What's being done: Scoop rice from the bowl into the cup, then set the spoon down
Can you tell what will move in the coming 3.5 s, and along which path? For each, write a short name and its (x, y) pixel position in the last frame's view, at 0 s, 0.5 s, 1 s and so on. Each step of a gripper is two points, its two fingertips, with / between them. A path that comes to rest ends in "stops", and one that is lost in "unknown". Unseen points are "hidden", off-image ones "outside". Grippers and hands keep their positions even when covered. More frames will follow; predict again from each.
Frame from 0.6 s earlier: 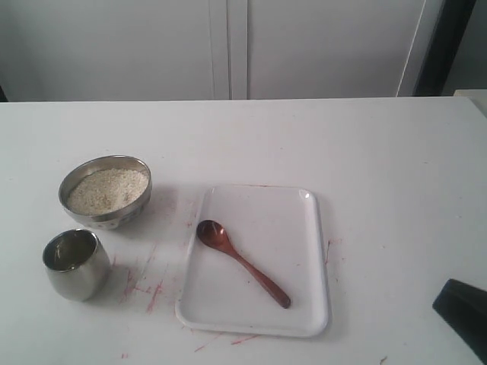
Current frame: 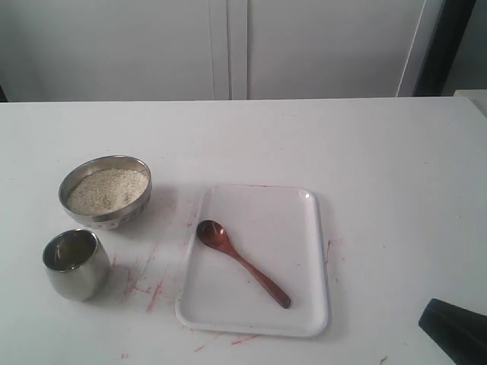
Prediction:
robot's right gripper: (430, 312)/(430, 312) (430, 312)/(430, 312) (465, 275)/(465, 275) outside outside stops

